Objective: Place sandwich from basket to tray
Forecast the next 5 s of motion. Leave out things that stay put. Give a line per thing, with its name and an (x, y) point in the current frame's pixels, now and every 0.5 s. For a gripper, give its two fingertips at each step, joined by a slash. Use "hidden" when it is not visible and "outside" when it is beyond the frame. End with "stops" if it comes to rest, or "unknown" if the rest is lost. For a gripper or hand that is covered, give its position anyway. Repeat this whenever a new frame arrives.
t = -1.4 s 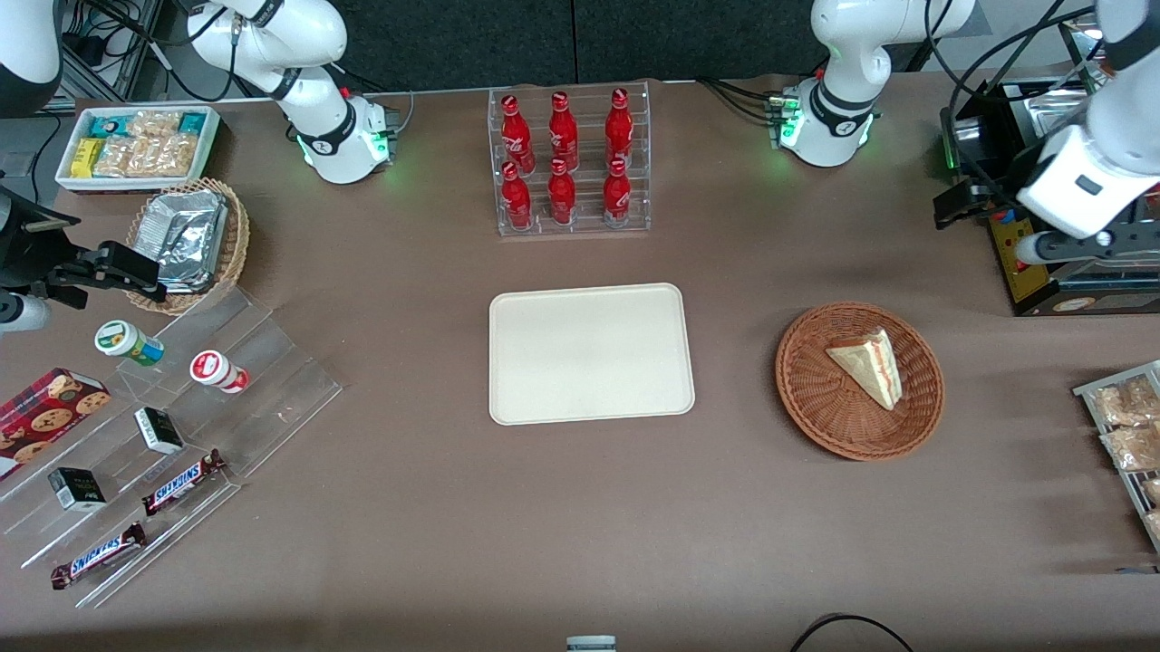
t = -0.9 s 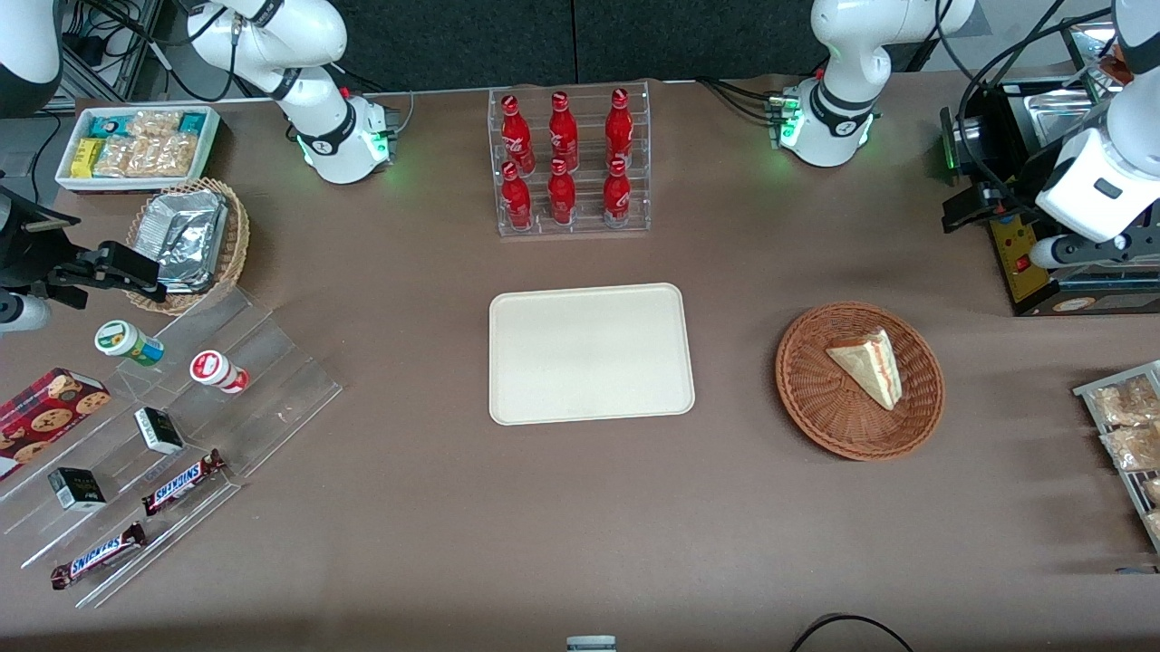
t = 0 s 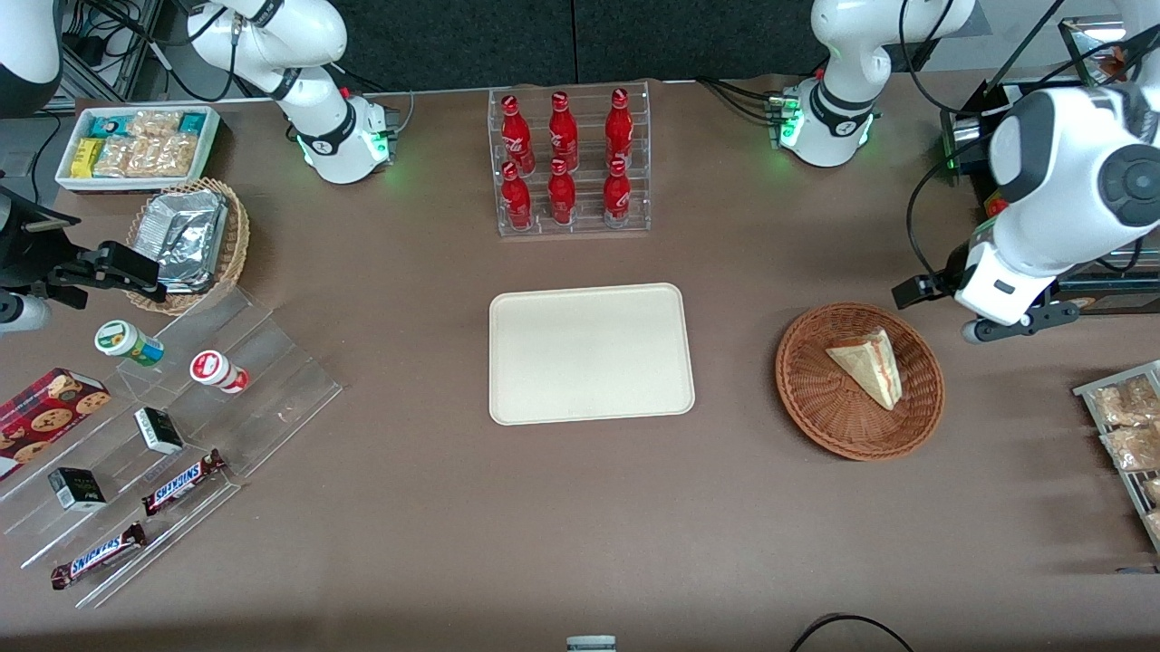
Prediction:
triangular sandwich: (870, 366) (870, 366) (870, 366) (870, 366) (871, 366) (857, 369) (755, 372) (638, 372) (598, 368) (589, 361) (588, 358)
gripper: (901, 304)/(957, 290) (890, 331)/(936, 308) (874, 354)/(913, 328) (861, 362)/(897, 335) (860, 356)/(877, 341) (860, 351)/(868, 345) (747, 346)/(756, 343) (630, 340)/(639, 338) (592, 345)/(601, 343) (584, 336)/(593, 335) (585, 337)/(599, 336)

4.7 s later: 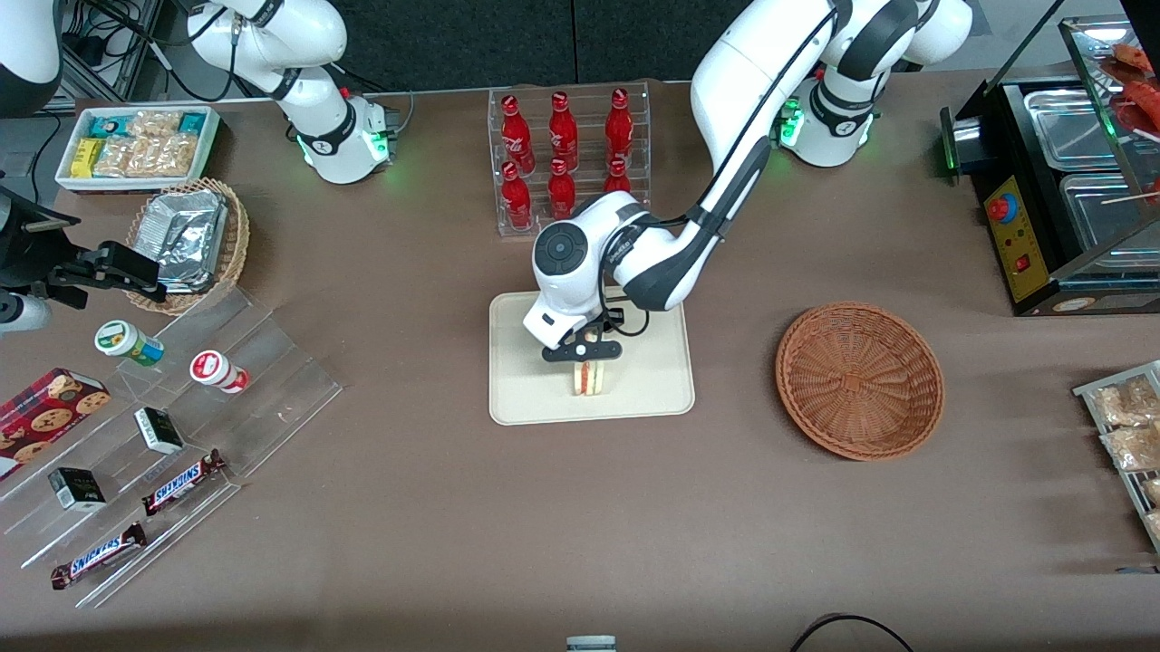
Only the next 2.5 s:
gripper: (586, 336)/(595, 335) (580, 337)/(603, 335) (571, 340)/(620, 333) (646, 372)/(699, 355) (721, 379)/(778, 362) (812, 327)/(877, 320)

